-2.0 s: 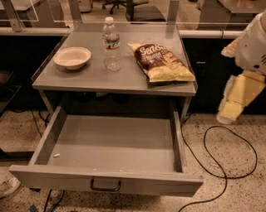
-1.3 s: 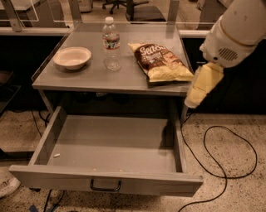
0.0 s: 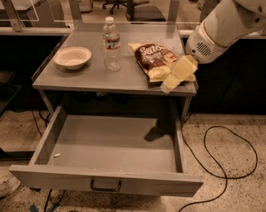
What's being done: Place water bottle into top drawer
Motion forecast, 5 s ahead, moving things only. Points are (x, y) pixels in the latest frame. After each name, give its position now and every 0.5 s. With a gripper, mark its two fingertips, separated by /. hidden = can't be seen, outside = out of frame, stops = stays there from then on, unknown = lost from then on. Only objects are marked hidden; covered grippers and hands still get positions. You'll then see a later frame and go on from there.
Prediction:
robot gripper: (164, 90)/(165, 81) (156, 83)/(158, 74) (149, 77)/(151, 68) (138, 72)/(142, 63) (127, 68)/(133, 58) (119, 65)/(127, 54) (108, 62)/(117, 52) (97, 57)/(107, 46) (91, 53)/(102, 42) (88, 49)/(99, 39) (84, 48)/(96, 38)

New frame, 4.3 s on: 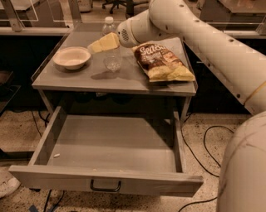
clear plastic water bottle: (111, 46) (111, 46) (110, 46) (107, 46) (102, 46) (98, 46) (96, 43) (99, 35) (104, 34) (110, 45) (114, 59)
robot gripper: (89, 50)/(100, 39) (85, 49)/(97, 38) (84, 48)/(95, 38) (85, 47)/(95, 38) (87, 45)/(94, 38) (88, 43)/(93, 36) (86, 38)/(91, 33) (91, 29)/(96, 23) (97, 27)/(101, 22) (104, 38)/(108, 32) (108, 53)/(111, 47)

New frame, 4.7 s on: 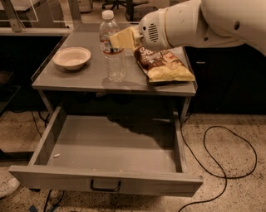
clear plastic water bottle: (113, 48) (115, 64) (118, 80) (119, 95) (119, 107) (118, 118) (117, 118) (115, 120) (119, 118) (121, 119) (121, 122)
robot gripper: (106, 42)/(110, 36) (109, 59)/(112, 52) (111, 75)/(113, 69) (113, 90)/(115, 84) (113, 104)/(115, 98) (111, 114)/(114, 108) (111, 115)/(114, 109) (110, 117)/(115, 112) (113, 115)/(119, 111) (115, 115)/(122, 111) (115, 118)/(123, 114)

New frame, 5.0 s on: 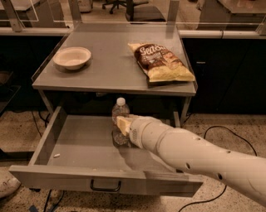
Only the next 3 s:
clear plastic water bottle: (121, 122) (120, 126) (119, 130) (120, 133) (124, 135) (129, 135) (133, 134)
robot gripper: (115, 118)/(123, 114) (114, 123)/(123, 118) (113, 127)/(123, 123) (114, 131)/(124, 127) (120, 135)/(129, 130) (124, 137)/(133, 133) (124, 137)/(136, 133)

